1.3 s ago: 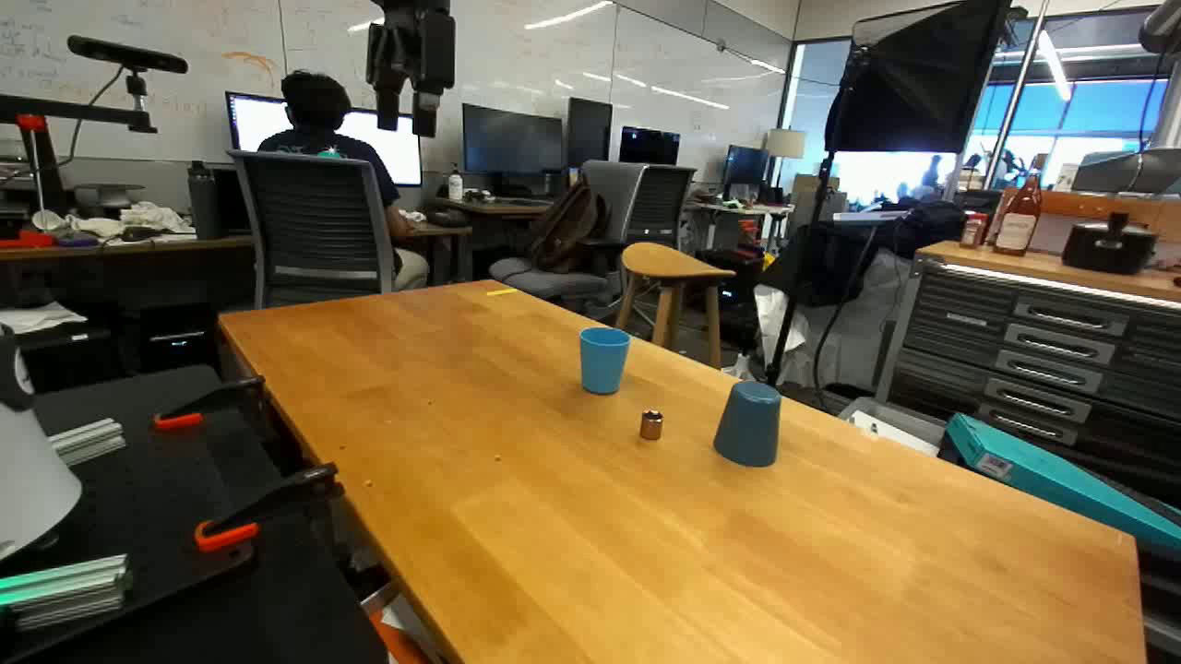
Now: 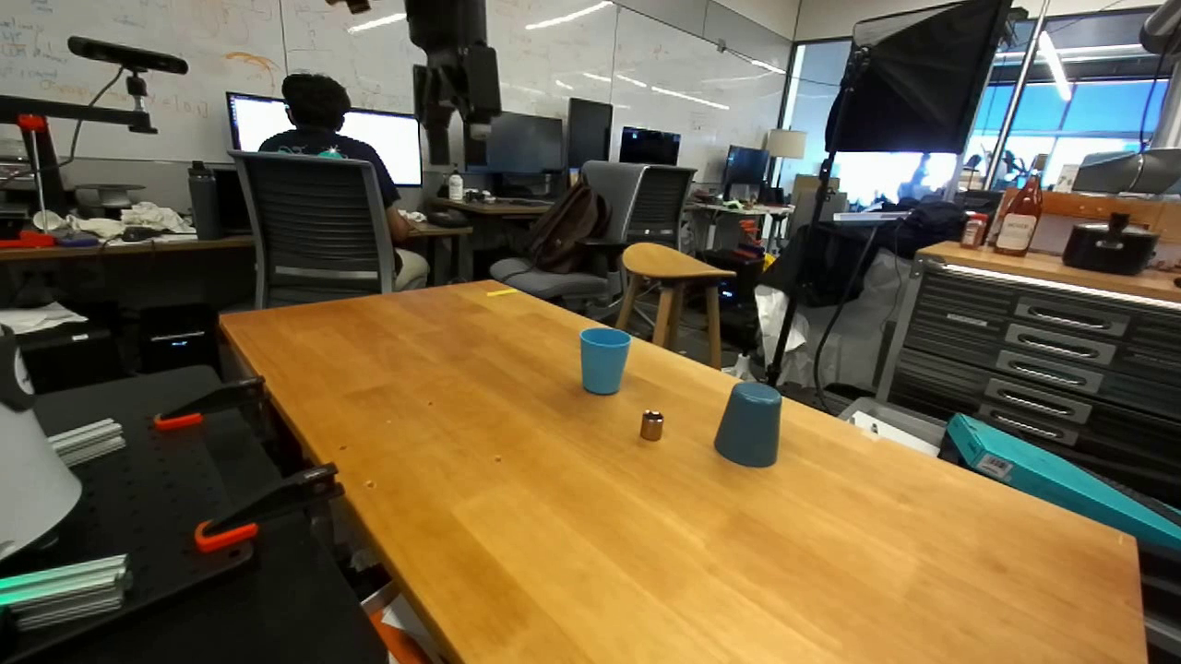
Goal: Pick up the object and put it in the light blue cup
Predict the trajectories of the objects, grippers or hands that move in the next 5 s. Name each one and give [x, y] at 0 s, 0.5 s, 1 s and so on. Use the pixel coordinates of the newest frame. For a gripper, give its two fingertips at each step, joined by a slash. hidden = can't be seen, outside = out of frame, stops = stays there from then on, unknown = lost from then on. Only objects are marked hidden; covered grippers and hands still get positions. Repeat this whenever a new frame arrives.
small copper metal cylinder: [651, 426] [651, 426] [651, 426] [651, 426] [651, 426] [651, 426] [651, 426] [651, 426] [651, 426] [651, 426] [647, 402]
gripper: [475, 164]/[440, 164] [585, 301]/[559, 289] [640, 385]/[620, 357] [637, 403]/[626, 374] [636, 411]/[633, 383] [633, 426]/[634, 399] [635, 428]/[638, 402] [633, 430]/[637, 403] [643, 432]/[649, 405] [646, 435]/[650, 422] [658, 440]/[661, 430]

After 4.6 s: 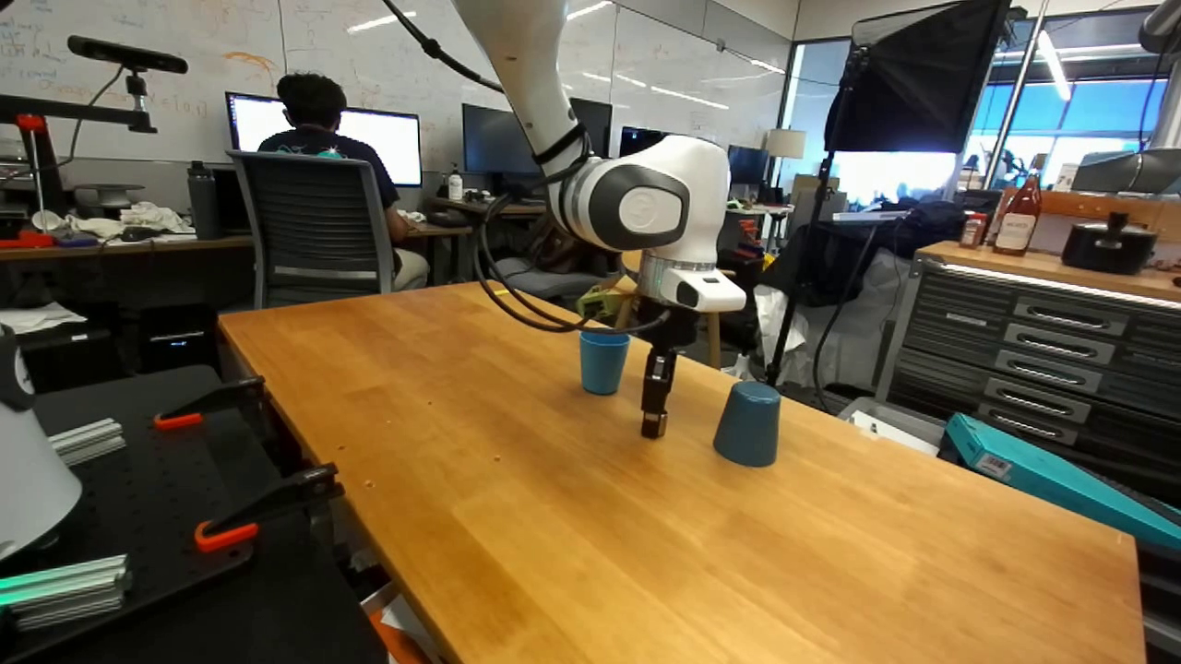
small copper metal cylinder: [651, 426] [646, 395] [638, 361] [622, 339] [623, 331] [625, 320] [616, 321] hidden hidden hidden hidden
light blue cup: [603, 360] [603, 360] [603, 360] [592, 352] [594, 352] [601, 354] [603, 354] [589, 350] [572, 345] [588, 345] [591, 345]
gripper: [650, 436]/[653, 426] [657, 433]/[659, 423] [636, 374]/[638, 365] [621, 350]/[623, 342] [623, 341]/[624, 334] [626, 330]/[628, 323] [617, 326]/[619, 319] [610, 330]/[612, 320] [611, 330]/[615, 309] [623, 315]/[624, 294] [637, 280]/[619, 261]

